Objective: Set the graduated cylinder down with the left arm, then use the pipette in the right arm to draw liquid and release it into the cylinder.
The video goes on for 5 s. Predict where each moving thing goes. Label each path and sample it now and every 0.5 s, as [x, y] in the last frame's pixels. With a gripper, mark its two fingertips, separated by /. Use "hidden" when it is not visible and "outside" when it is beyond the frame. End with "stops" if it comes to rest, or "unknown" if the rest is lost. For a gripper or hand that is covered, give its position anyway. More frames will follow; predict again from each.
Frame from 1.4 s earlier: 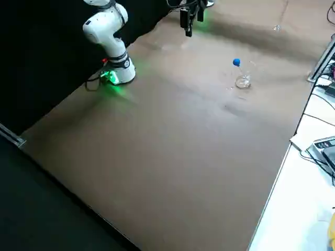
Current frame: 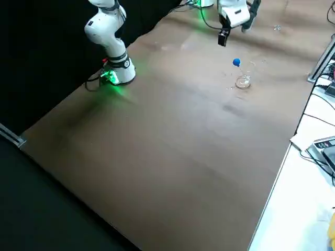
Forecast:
left gripper: [221, 45]/[230, 31] [225, 52]/[233, 40] [229, 59]/[236, 49] [232, 65]/[238, 58] [234, 65]/[238, 60] [234, 65]/[238, 61] stops
right gripper: outside outside outside [277, 8]/[290, 12] [276, 11]/[290, 14] [276, 14]/[289, 16] [275, 17]/[288, 18] [276, 18]/[286, 19] [277, 18]/[285, 19] stops

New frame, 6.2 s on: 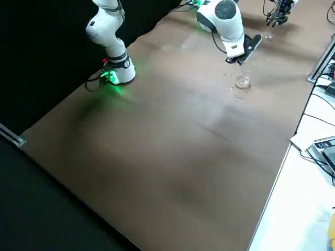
glass pipette with blue bulb: [242, 69] [242, 66] [243, 64] [243, 61] [244, 58] [245, 53] [247, 51] [248, 49] [249, 47] [249, 46] [249, 44]
clear graduated cylinder: [274, 20] [264, 27] [256, 32] [253, 35] [250, 37] stops
left gripper: [239, 62]/[241, 59] [240, 58]/[243, 56] [241, 55]/[244, 52] [243, 52]/[245, 49] [244, 48]/[246, 45] [245, 43]/[248, 40] [247, 40]/[249, 38] [248, 38]/[251, 35] [249, 36]/[252, 33] [249, 34]/[252, 31] [250, 32]/[252, 30]
right gripper: [267, 25]/[273, 27] [258, 31]/[264, 34] [251, 36]/[258, 39] [248, 38]/[257, 43] [249, 39]/[260, 44] [260, 35]/[275, 39] outside outside outside outside outside

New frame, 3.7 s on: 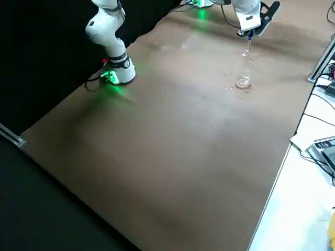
glass pipette with blue bulb: [249, 48] [249, 47] [249, 45] [249, 43] [249, 36] [250, 28] [250, 20] [251, 11] [255, 7] [257, 4] [258, 3]
left gripper: [249, 37]/[252, 34] [249, 35]/[252, 32] [250, 33]/[252, 31] [250, 30]/[252, 28] [250, 23]/[253, 21] [250, 15]/[253, 13] [251, 8]/[253, 6] outside outside outside outside

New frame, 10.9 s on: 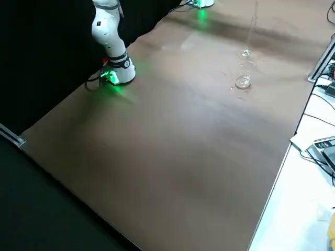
glass pipette with blue bulb: [256, 4] [256, 4] [256, 4] [256, 3] [255, 2] [257, 7] [260, 15] [257, 27] [252, 41] [246, 56] [245, 61]
left gripper: outside outside outside outside outside outside [262, 1]/[265, 0] [258, 11]/[261, 10] [253, 29]/[256, 27] [247, 46]/[250, 43] [246, 53]/[249, 49]

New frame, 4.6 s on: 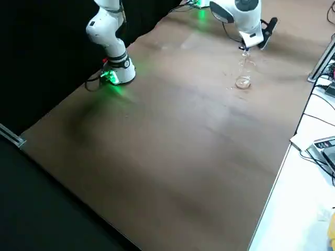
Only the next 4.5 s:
glass pipette with blue bulb: [245, 59] [245, 61] [246, 64] [247, 67] [249, 68] [252, 70] stops
left gripper: [246, 50]/[249, 47] [246, 53]/[249, 50] [246, 57]/[249, 53] [246, 60]/[250, 55] [243, 59]/[249, 50] [240, 59]/[248, 45] [227, 48]/[235, 32] [209, 34]/[217, 19] [202, 36]/[211, 21] [197, 38]/[207, 22]

